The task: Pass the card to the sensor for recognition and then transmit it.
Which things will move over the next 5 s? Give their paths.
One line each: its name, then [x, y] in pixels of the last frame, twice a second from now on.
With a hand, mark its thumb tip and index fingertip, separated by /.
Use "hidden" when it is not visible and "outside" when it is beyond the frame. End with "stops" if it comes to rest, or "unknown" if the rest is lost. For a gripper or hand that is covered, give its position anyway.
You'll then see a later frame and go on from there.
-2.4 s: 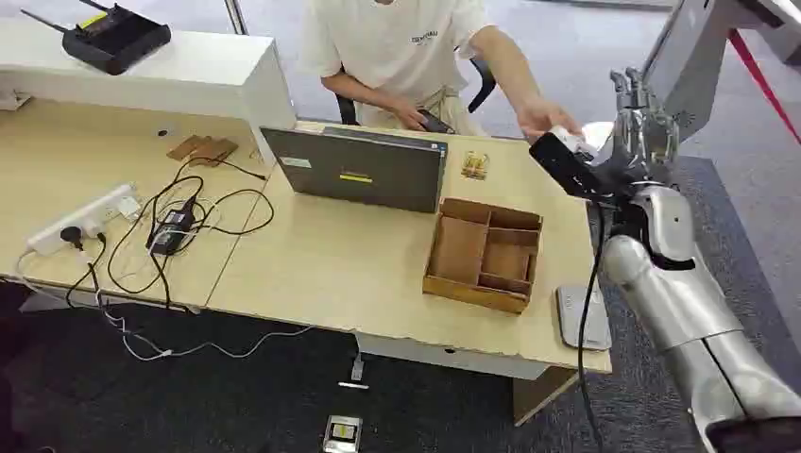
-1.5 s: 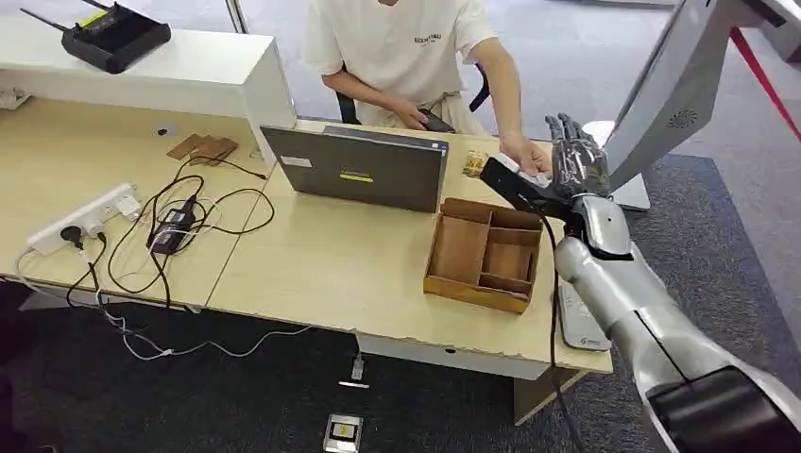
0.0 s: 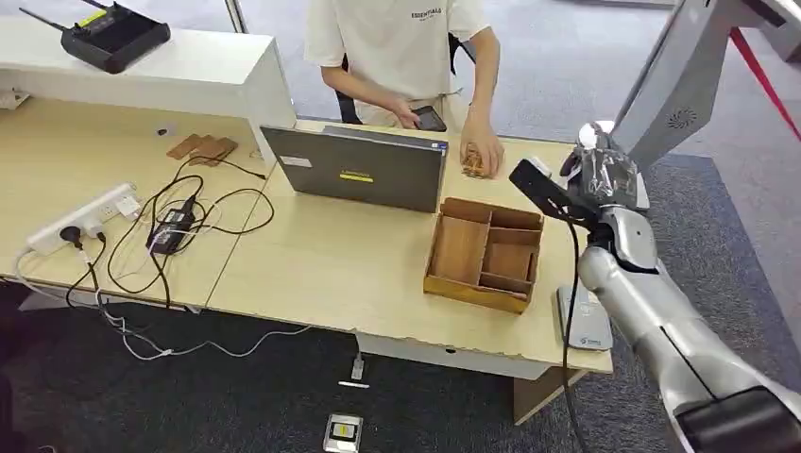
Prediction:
small white card: [573, 175] [593, 223] [598, 262] hidden [606, 289] [607, 270] [584, 223] [552, 178] [503, 184] [472, 149] [474, 156]
small amber transparent holder: [476, 164] [493, 159] [504, 155] [504, 156] [509, 158] [511, 159] [511, 159] [511, 159] hidden [511, 159] [511, 159]
robot hand: [564, 173]/[582, 150] [586, 222]/[603, 201] [595, 259]/[607, 241] [597, 282]/[608, 264] [598, 289]/[611, 272] [600, 271]/[614, 253] [577, 224]/[590, 203] [546, 178]/[559, 154] [507, 184]/[514, 158] [513, 195]/[517, 136] [527, 199]/[536, 146]
human hand on the right: [463, 159]/[483, 170] [482, 157]/[496, 168] [493, 155]/[503, 166] [492, 154]/[504, 166] [462, 149]/[472, 158] [424, 128]/[424, 140] [468, 140]/[477, 151] [520, 159]/[541, 168] [494, 163]/[506, 171] [472, 138]/[478, 146] [467, 144]/[475, 154]

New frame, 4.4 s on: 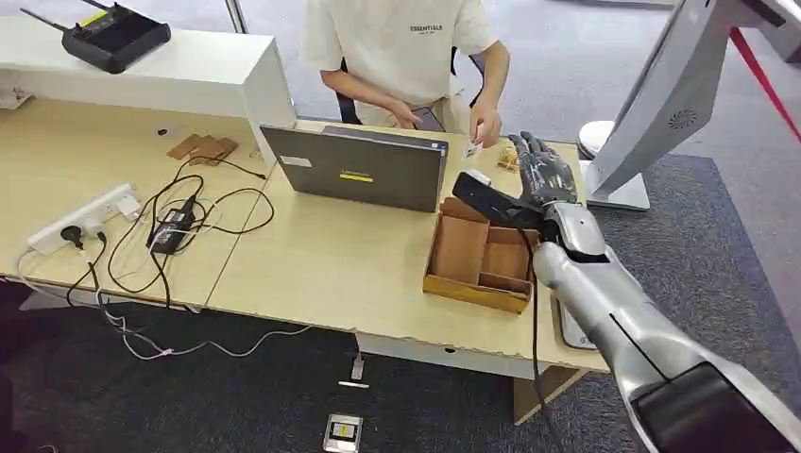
robot hand: [509, 196]/[512, 136] [527, 189]/[537, 135] [526, 237]/[532, 187] [523, 264]/[523, 216] [519, 277]/[520, 229] [508, 288]/[515, 232] [492, 297]/[503, 229] [482, 308]/[496, 240] [478, 308]/[487, 237] [473, 314]/[479, 243] [474, 316]/[480, 246]
human hand on the right: [473, 136]/[478, 144] [468, 145]/[476, 155] [462, 138]/[472, 149] [457, 132]/[468, 142] stops

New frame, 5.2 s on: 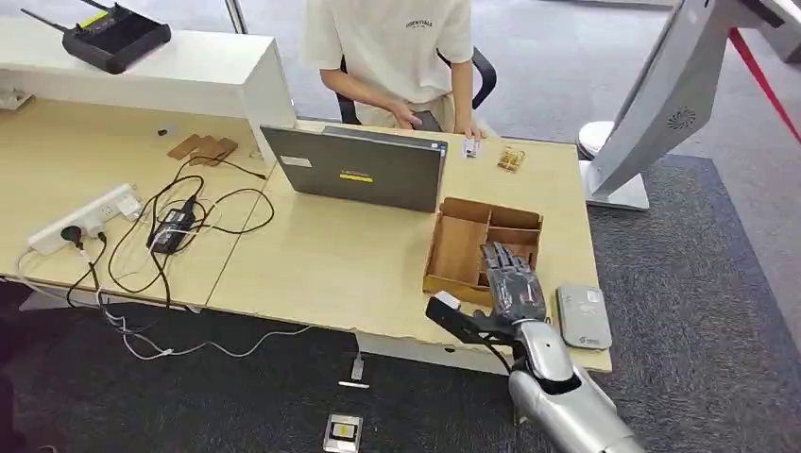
robot hand: [476, 314]/[483, 245] [494, 297]/[509, 231] [508, 294]/[526, 229] [496, 302]/[508, 243] [488, 310]/[497, 245] [490, 299]/[505, 260] [494, 284]/[515, 265] [514, 256]/[530, 235] [533, 229]/[546, 205] [536, 196]/[548, 171] [528, 160]/[542, 135]
human hand on the right: [456, 131]/[469, 139] [456, 131]/[469, 139] [456, 131]/[469, 139] [456, 131]/[469, 139] [454, 131]/[469, 139] [454, 131]/[469, 139] [457, 131]/[472, 139] [470, 128]/[483, 139] [484, 125]/[495, 139] [494, 131]/[506, 144] [503, 143]/[517, 152]

